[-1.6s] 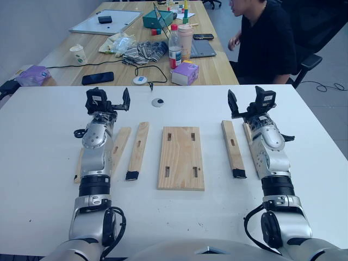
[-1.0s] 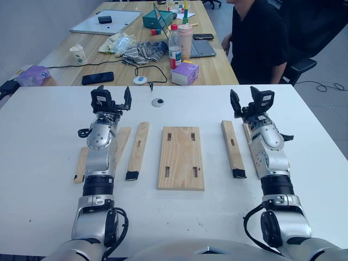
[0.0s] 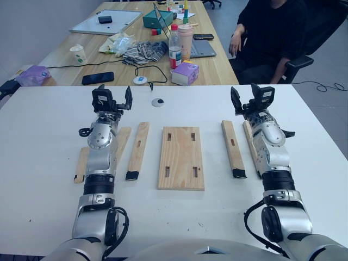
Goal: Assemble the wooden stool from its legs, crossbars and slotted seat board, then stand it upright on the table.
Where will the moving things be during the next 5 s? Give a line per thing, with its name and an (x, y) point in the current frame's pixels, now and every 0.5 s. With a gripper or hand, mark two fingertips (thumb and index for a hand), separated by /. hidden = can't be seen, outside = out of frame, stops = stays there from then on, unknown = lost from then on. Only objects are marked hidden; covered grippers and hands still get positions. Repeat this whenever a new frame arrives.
short wooden crossbar: hidden hidden hidden (257, 137) (206, 105) (185, 106) (183, 107) (176, 106) (157, 111) (125, 128) (124, 132)
left gripper: (103, 84)/(129, 86) (100, 89)/(126, 90) (97, 94)/(123, 94) (116, 98)/(137, 97) (167, 98)/(178, 96) (178, 92)/(186, 90) (177, 94)/(183, 91) (169, 95)/(174, 91) (148, 102)/(153, 98) (114, 119)/(121, 116) (114, 124)/(121, 120)
right gripper: (232, 86)/(252, 83) (249, 113)/(265, 110) (266, 139)/(279, 137) (256, 143)/(266, 140) (206, 114)/(215, 108) (185, 115)/(193, 108) (184, 116)/(192, 109) (183, 120)/(192, 111) (190, 122)/(200, 112) (207, 121)/(218, 112) (204, 125)/(216, 115)
hand on the left: (239, 49)/(234, 55) (230, 35)/(227, 37) (222, 21)/(219, 19) (216, 15)/(214, 11) (214, 23)/(212, 20) (215, 24)/(212, 19) (215, 24)/(212, 19) (215, 24)/(212, 19) (215, 24)/(212, 19) (215, 24)/(213, 20) (216, 25)/(219, 29)

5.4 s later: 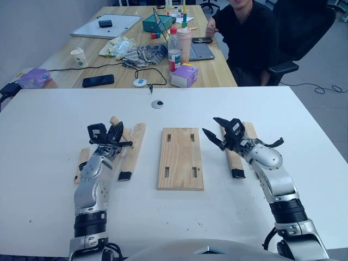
slotted wooden seat board: (181, 158) (181, 158) (181, 158) (181, 158) (182, 159) (185, 163) (188, 167) (190, 170) stops
short wooden crossbar: (123, 132) (124, 134) (128, 133) (135, 129) (149, 128) (144, 135) (139, 142) (138, 140) (142, 125) (147, 112) (152, 109)
wooden leg with black-taped end: (133, 152) (130, 152) (130, 151) (137, 148) (149, 145) (146, 149) (144, 154) (146, 152) (156, 139) (165, 129) (175, 126)
left gripper: (115, 125)/(122, 121) (117, 126)/(123, 124) (122, 126)/(129, 124) (130, 123)/(137, 121) (145, 122)/(152, 121) (142, 136)/(150, 137) (138, 150)/(149, 153) (139, 153)/(151, 158) (148, 141)/(160, 146) (157, 131)/(168, 137) (165, 130)/(176, 135)
right gripper: (202, 128)/(213, 118) (201, 130)/(211, 120) (201, 130)/(211, 120) (200, 129)/(210, 118) (200, 128)/(210, 116) (202, 129)/(212, 118) (203, 131)/(214, 120) (204, 130)/(213, 120) (202, 126)/(209, 118) (199, 122)/(204, 116) (194, 121)/(200, 117)
hand on the left: (214, 26)/(218, 30) (214, 28)/(215, 32) (213, 29)/(215, 33) (215, 29)/(217, 33) (215, 29)/(218, 33) (214, 28)/(217, 32) (214, 27)/(217, 31) (215, 27)/(218, 30) (220, 26)/(224, 30) (225, 27)/(228, 32) (225, 34)/(227, 39)

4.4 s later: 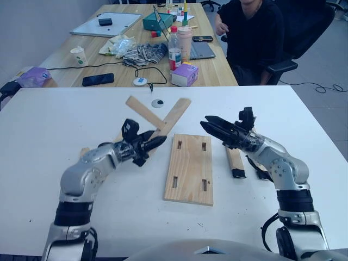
slotted wooden seat board: (190, 170) (190, 170) (190, 170) (190, 170) (190, 170) (190, 170) (190, 170) (189, 170) (185, 168) (184, 156) (186, 152)
short wooden crossbar: (146, 113) (151, 109) (157, 106) (162, 103) (194, 88) (197, 136) (192, 155) (189, 165) (183, 168) (182, 153) (185, 147)
wooden leg with black-taped end: (164, 129) (173, 127) (182, 124) (191, 121) (222, 104) (229, 139) (225, 155) (224, 164) (219, 167) (215, 152) (217, 147)
left gripper: (155, 131)/(167, 137) (163, 130)/(175, 135) (172, 129)/(183, 134) (180, 128)/(190, 132) (164, 133)/(171, 138) (148, 131)/(156, 134) (146, 132)/(155, 135) (147, 133)/(155, 136) (148, 134)/(156, 137) (149, 135)/(158, 137) (148, 140)/(157, 143)
right gripper: (200, 122)/(205, 116) (195, 121)/(201, 117) (190, 120)/(197, 118) (184, 119)/(192, 119) (212, 104)/(221, 104) (218, 147)/(222, 137) (212, 165)/(215, 151) (209, 176)/(212, 161) (204, 180)/(206, 164) (209, 179)/(210, 162) (240, 150)/(251, 135)
hand on the left: (225, 26)/(228, 30) (225, 33)/(227, 38) (225, 40)/(226, 45) (226, 46)/(226, 53) (227, 47)/(227, 53) (226, 47)/(226, 54) (225, 48)/(226, 54) (224, 49)/(225, 55) (224, 49)/(224, 56) (225, 46)/(225, 53) (213, 38)/(209, 38)
hand on the right: outside outside outside outside outside outside outside outside outside (235, 46)/(234, 48) (214, 38)/(210, 38)

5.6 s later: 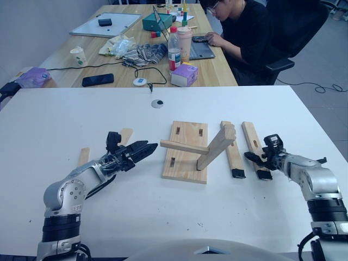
short wooden crossbar: (185, 147) (185, 147) (185, 147) (185, 147) (185, 147) (185, 147) (185, 147) (185, 147) (186, 147) (194, 147) (192, 147)
wooden leg with black-taped end: (217, 147) (217, 147) (217, 147) (217, 147) (217, 147) (217, 147) (217, 147) (217, 147) (219, 147) (226, 146) (226, 146)
wooden leg with black-taped end: (257, 151) (266, 84) (236, 51) (197, 54) (192, 56) (189, 58) (120, 51) (146, 120) (143, 134) (148, 141) (156, 140)
left gripper: (148, 141)/(158, 144) (115, 86)/(130, 90) (150, 37)/(162, 46) (201, 26)/(211, 43) (195, 33)/(207, 41) (186, 37)/(200, 44) (121, 51)/(129, 50) (142, 117)/(151, 116) (144, 129)/(150, 136) (154, 138)/(157, 150) (164, 137)/(164, 151)
right gripper: (244, 154)/(260, 148) (257, 97)/(274, 94) (228, 67)/(245, 52) (195, 79)/(211, 54) (192, 83)/(207, 59) (193, 83)/(200, 57) (238, 46)/(241, 33) (239, 56)/(244, 48) (225, 68)/(230, 59) (225, 75)/(231, 65) (225, 80)/(231, 72)
hand on the left: (210, 35)/(206, 35) (210, 34)/(206, 34) outside (212, 34)/(207, 34) (223, 42)/(222, 47) (230, 41)/(228, 47) (237, 41)/(233, 46) (239, 40)/(235, 45) (249, 40)/(246, 45) (260, 38)/(257, 43) (251, 38)/(249, 41)
hand on the right: (209, 35)/(205, 36) (209, 34)/(205, 34) outside (210, 34)/(207, 35) (219, 21)/(213, 23) outside outside outside (249, 63)/(245, 65) (261, 61)/(257, 64) (257, 61)/(253, 64)

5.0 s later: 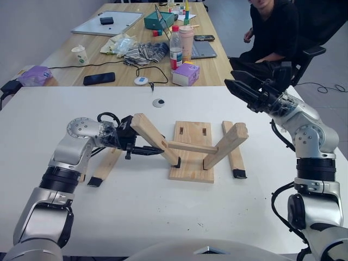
wooden leg with black-taped end: (226, 146) (221, 144) (221, 144) (225, 145) (227, 144) (228, 144) (227, 144) (225, 143) (225, 142) (229, 140) (225, 139)
wooden leg with black-taped end: (156, 140) (156, 138) (158, 139) (162, 138) (164, 140) (165, 141) stops
left gripper: (164, 137)/(164, 151) (162, 136)/(163, 150) (164, 138)/(166, 151) (166, 136)/(169, 151) (168, 139)/(171, 153) (169, 139)/(172, 153) (169, 139)/(172, 153) (169, 140)/(172, 154) (170, 141)/(173, 154) (172, 139)/(177, 153) (166, 144)/(169, 159)
right gripper: (225, 80)/(231, 72) (220, 86)/(227, 77) (217, 89)/(225, 80) (222, 55)/(234, 39) (186, 136)/(183, 115) (183, 152)/(179, 136) (183, 150)/(181, 141) (182, 151)/(180, 142) (179, 151)/(177, 141) (178, 148)/(177, 136) (202, 96)/(207, 73)
hand on the left: (251, 38)/(249, 41) (229, 39)/(227, 42) (200, 35)/(194, 34) (202, 34)/(197, 32) (204, 36)/(199, 35) (208, 33)/(204, 34) (208, 34)/(205, 36) (206, 35)/(204, 38) (206, 35)/(204, 38) (210, 34)/(209, 38) (206, 30)/(205, 35)
hand on the right: (257, 61)/(253, 64) (244, 62)/(239, 65) (234, 65)/(231, 67) outside (213, 36)/(209, 36) (212, 36)/(208, 37) (211, 37)/(208, 39) (209, 38)/(205, 41) (210, 38)/(207, 39) (214, 38)/(211, 40) (209, 34)/(206, 35)

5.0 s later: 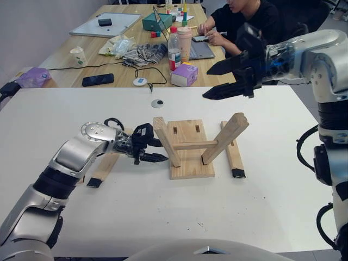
slotted wooden seat board: (190, 149) (190, 149) (190, 149) (191, 148) (190, 152) (185, 171) (184, 175) (182, 173) (173, 164) (175, 150) (174, 144)
short wooden crossbar: (195, 145) (195, 145) (195, 145) (197, 144) (212, 142) (217, 152) (218, 153) (213, 148) (190, 124) (179, 105) (178, 100)
wooden leg with black-taped end: (225, 139) (225, 139) (225, 139) (228, 136) (234, 126) (224, 129) (222, 129) (214, 125) (176, 110) (158, 99) (158, 93)
wooden leg with black-taped end: (167, 141) (167, 141) (167, 141) (170, 141) (191, 151) (220, 172) (226, 175) (223, 168) (209, 131) (200, 104) (199, 99)
left gripper: (166, 144)/(169, 159) (145, 144)/(149, 162) (132, 130)/(144, 140) (132, 124)/(145, 132) (122, 108)/(136, 116) (136, 115)/(149, 124) (144, 127)/(156, 137) (148, 132)/(160, 143) (143, 137)/(153, 148) (144, 136)/(156, 145) (141, 121)/(156, 131)
right gripper: (202, 96)/(207, 73) (240, 96)/(258, 83) (215, 169)/(225, 148) (205, 160)/(217, 153) (210, 154)/(220, 149) (205, 157)/(214, 146) (244, 200)/(240, 184) (221, 220)/(217, 202) (197, 184)/(201, 170) (193, 155)/(202, 144) (194, 143)/(203, 133)

